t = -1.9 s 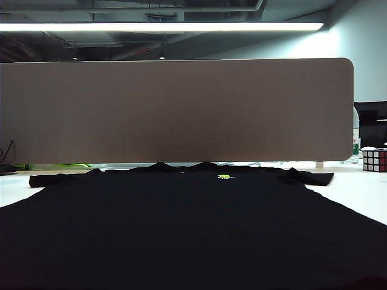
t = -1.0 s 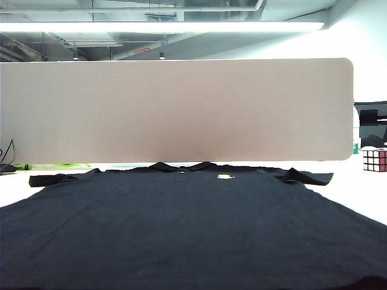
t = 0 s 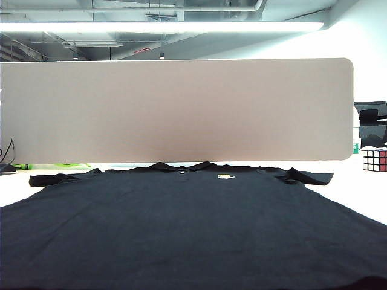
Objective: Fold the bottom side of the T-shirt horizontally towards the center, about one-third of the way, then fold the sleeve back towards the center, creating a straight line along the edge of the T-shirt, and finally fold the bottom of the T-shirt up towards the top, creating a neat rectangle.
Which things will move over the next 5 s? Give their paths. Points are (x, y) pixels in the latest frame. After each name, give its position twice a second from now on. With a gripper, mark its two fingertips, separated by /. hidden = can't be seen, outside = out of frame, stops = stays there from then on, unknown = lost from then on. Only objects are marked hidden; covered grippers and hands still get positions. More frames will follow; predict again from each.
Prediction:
black T-shirt: (191, 228) (191, 228) (191, 228) (191, 228) (191, 228) (191, 228) (191, 228) (191, 228) (191, 228) (191, 227) (189, 209)
robot's left gripper: outside outside outside/(1, 85) (36, 98)/(38, 96) outside outside/(11, 184) outside outside outside outside outside
robot's right gripper: outside outside outside (345, 96)/(347, 97) outside (385, 169)/outside outside outside outside outside (377, 194)/(379, 196)

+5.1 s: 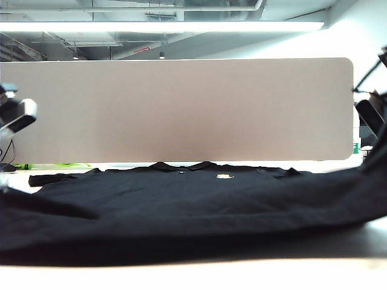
black T-shirt: (189, 207) (190, 172) (176, 183) (178, 188) stops
robot's left gripper: outside (37, 159)/(40, 157) (37, 167)/(40, 165) (21, 178)/(46, 172) (13, 182)/(37, 176) (31, 161)/(43, 164) (37, 167)/(44, 177) (38, 184)/(44, 192) (42, 184)/(48, 193) (51, 202)/(52, 204) (52, 182)/(53, 183)
robot's right gripper: (367, 175)/(369, 178) (335, 121)/(336, 122) (313, 160)/(315, 161) (310, 164)/(328, 175) (314, 179)/(336, 194) (332, 168)/(353, 176) (327, 171)/(342, 169) (286, 175)/(298, 173) (270, 195)/(281, 192) (270, 200)/(272, 199) (271, 199)/(271, 199)

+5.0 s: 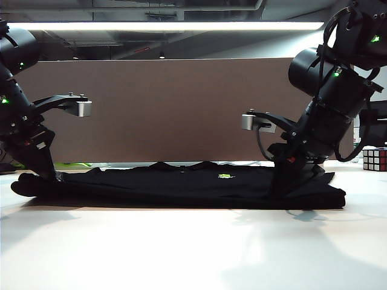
black T-shirt: (178, 187) (174, 185) (171, 184) (169, 184) (166, 181) (162, 178) (161, 177) (161, 177) (168, 184) (171, 187) (171, 187)
robot's left gripper: (52, 180)/(53, 182) (51, 181)/(51, 181) (69, 155)/(70, 156) (75, 142)/(76, 143) (79, 132)/(81, 132) (83, 121)/(85, 121) (86, 118)/(88, 119) (86, 118)/(88, 118) (82, 142)/(84, 142) (24, 162)/(56, 172) outside/(32, 111)
robot's right gripper: (270, 199)/(271, 199) (260, 171)/(261, 171) (260, 170)/(261, 170) (257, 170)/(261, 170) (237, 161)/(244, 164) (197, 154)/(211, 154) (192, 176)/(207, 174) (204, 188)/(205, 187) (205, 157)/(206, 157) (237, 176)/(238, 176) (282, 145)/(283, 145)

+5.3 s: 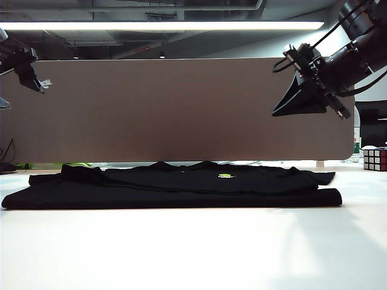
robot's left gripper: (9, 106)/(43, 93) (19, 141)/(49, 125) (35, 148)/(61, 133) (38, 162)/(64, 147) (38, 174)/(65, 159) (33, 176)/(61, 161) (31, 178)/(60, 166) (24, 179)/(55, 169) (34, 178)/(64, 169) (53, 178)/(65, 173) (67, 157)/(69, 157)
robot's right gripper: (274, 114)/(275, 115) (312, 138)/(318, 143) (322, 154)/(332, 161) (331, 155)/(340, 164) (332, 170)/(342, 179) (329, 169)/(339, 177) (314, 167)/(323, 175) (312, 166)/(320, 175) (311, 166)/(320, 175) (314, 170)/(316, 172) (296, 150)/(297, 151)

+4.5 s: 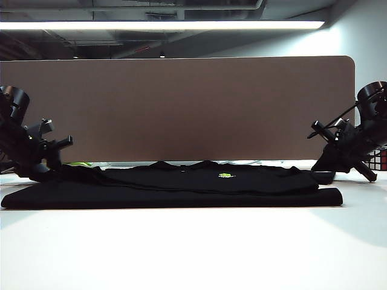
robot's left gripper: (53, 178)/(65, 173) (67, 157)/(69, 156) (109, 141)/(111, 140) (111, 153)/(113, 153) (122, 159)/(125, 158) (123, 159)/(141, 154) (118, 156)/(136, 150) (93, 129)/(114, 117) (55, 134)/(65, 126) (27, 111)/(33, 108) (35, 140)/(37, 139)
robot's right gripper: (314, 170)/(316, 172) (296, 150)/(297, 151) (319, 162)/(340, 175) (310, 168)/(332, 180) (307, 176)/(309, 177) (261, 115)/(262, 116) (219, 145)/(221, 146) (216, 118)/(235, 133) (240, 100)/(258, 113) (281, 78)/(289, 87) (316, 105)/(322, 110)

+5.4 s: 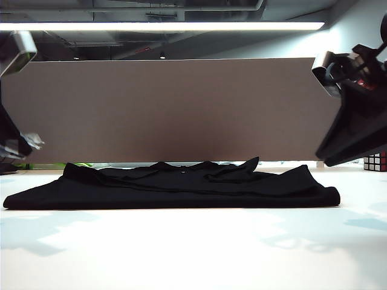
robot's left gripper: (25, 156)/(29, 154) outside outside outside outside outside/(17, 182) outside/(18, 183) outside/(25, 182) (18, 210)/(43, 183) (33, 195)/(35, 193) (62, 135)/(63, 132)
robot's right gripper: (319, 153)/(327, 161) (315, 132)/(346, 161) (332, 133)/(363, 162) (326, 157)/(356, 188) (322, 159)/(350, 190) (324, 165)/(351, 196) (318, 175)/(344, 206) (301, 171)/(324, 201) (300, 170)/(322, 199) (304, 179)/(305, 181) (290, 138)/(291, 140)

